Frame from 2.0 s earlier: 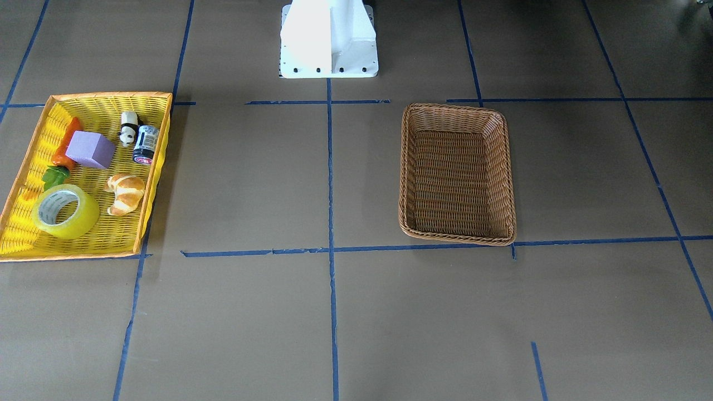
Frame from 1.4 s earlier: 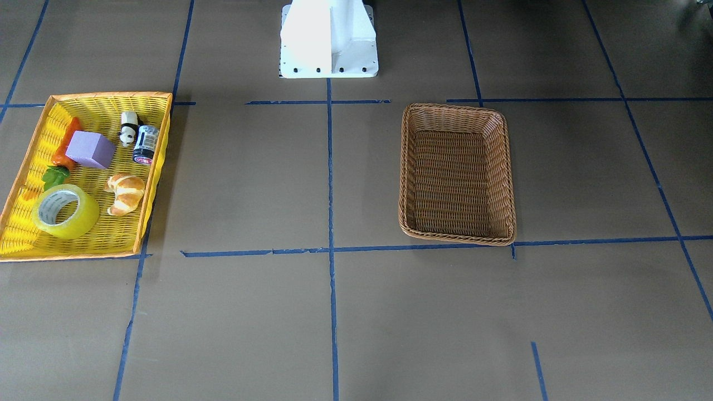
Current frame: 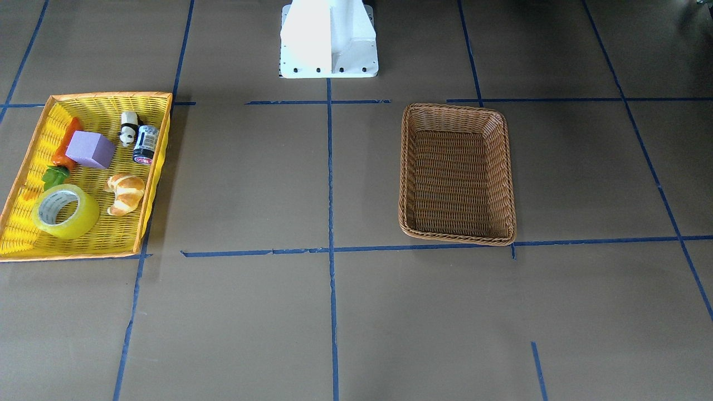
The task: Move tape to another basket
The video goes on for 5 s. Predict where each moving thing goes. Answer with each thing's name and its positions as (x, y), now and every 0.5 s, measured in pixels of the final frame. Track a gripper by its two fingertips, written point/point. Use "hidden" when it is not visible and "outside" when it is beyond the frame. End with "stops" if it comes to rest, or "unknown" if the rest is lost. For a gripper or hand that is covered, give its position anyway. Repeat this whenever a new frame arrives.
robot's right gripper: outside outside outside (30, 198)/outside (60, 211)/(17, 218) (67, 212)/(24, 219) (70, 212)/(28, 219) (70, 214)/(32, 220) (65, 217)/(42, 220) (61, 217)/(45, 219) (56, 216)/(47, 217)

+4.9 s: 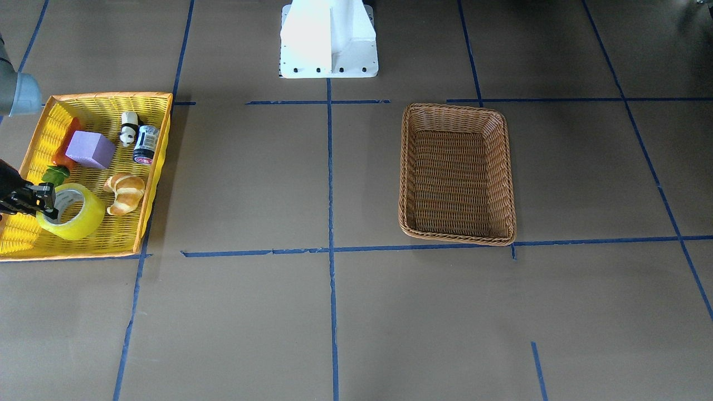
yellow tape roll: (71, 212) (70, 204) (98, 203) (158, 182) (219, 161) (279, 140) (305, 103) (314, 72) (319, 44) (324, 16) (326, 11)
robot's left gripper: outside outside outside outside/(712, 126) (662, 136)/(635, 133) (577, 135)/(555, 132) (515, 114)/(501, 104) (451, 79)/(445, 64) (418, 46)/(414, 24) (386, 24)/outside (361, 11)/outside
robot's right gripper: (56, 216)/(48, 218) (52, 208)/(43, 210) (83, 207)/(75, 208) (184, 189)/(177, 188) (233, 168)/(227, 168) (271, 143)/(266, 144) (299, 109)/(295, 111) (311, 70)/(309, 74) (316, 34)/(314, 39) (318, 19)/(317, 25) (319, 14)/(318, 19)

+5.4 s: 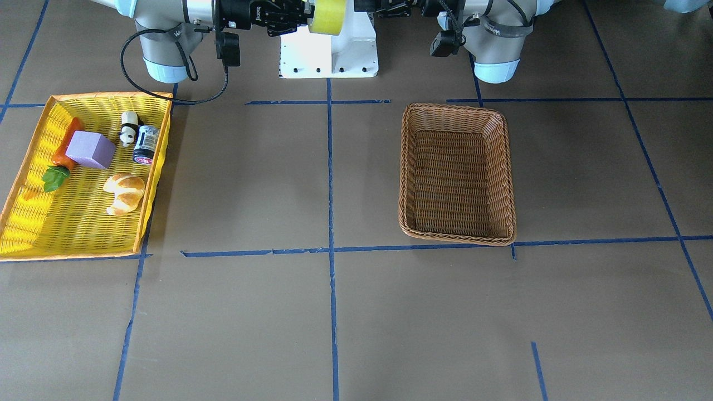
yellow tape roll: (328, 9) (330, 7) (330, 7) (330, 6) (331, 5) (332, 5) (349, 12) (368, 21) (388, 39) (408, 74) (429, 108)
robot's left gripper: (353, 5)/outside (348, 4)/outside (338, 1)/outside outside outside outside outside (349, 0)/outside (379, 35)/(381, 31) (398, 84)/(395, 82) (414, 112)/(409, 111)
robot's right gripper: (321, 14)/(319, 19) (323, 12)/(321, 17) (323, 11)/(321, 17) (323, 13)/(321, 18) (323, 12)/(321, 18) (323, 10)/(319, 21) (319, 2)/(312, 29) (316, 6)/(309, 32) (292, 35)/(285, 61) (249, 117)/(226, 136) (192, 169)/(153, 180)

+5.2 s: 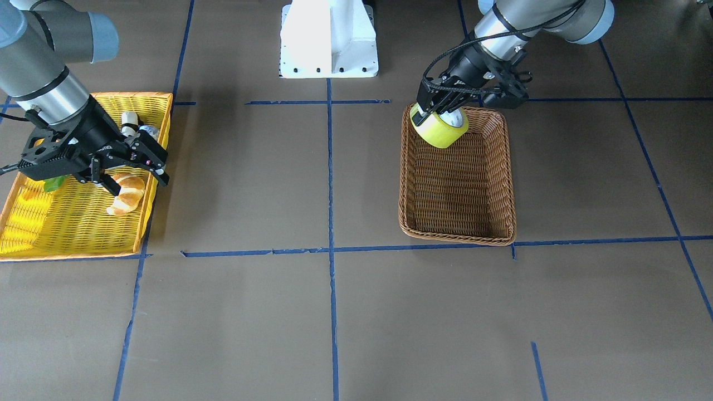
yellow tape roll: (439, 124) (446, 146) (452, 167) (458, 173) (463, 179) stops
robot's left gripper: (422, 124)/(416, 124) (427, 145)/(419, 145) (435, 168)/(427, 168) (448, 178)/(439, 179) (473, 176)/(445, 178) (516, 157)/(473, 157) (587, 154)/(542, 150) (684, 147)/(638, 142) outside/(701, 150) outside/(709, 152) outside
robot's right gripper: (164, 182)/(120, 192) (97, 189)/(45, 201) (31, 177)/outside (18, 173)/outside (9, 169)/outside outside outside outside outside outside outside

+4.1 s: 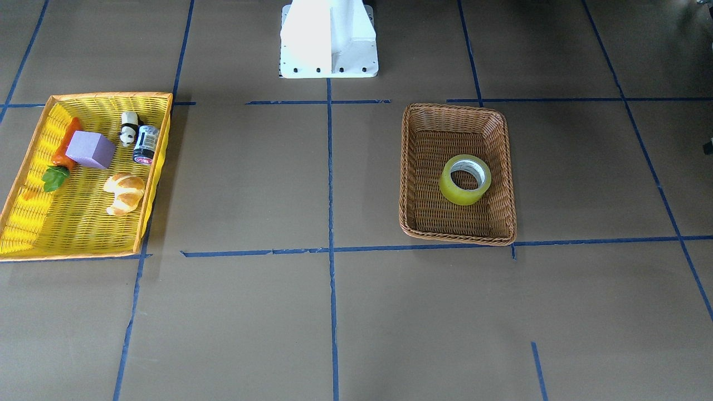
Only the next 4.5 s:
robot's left gripper: outside/(705, 151) outside/(709, 152) outside outside stops

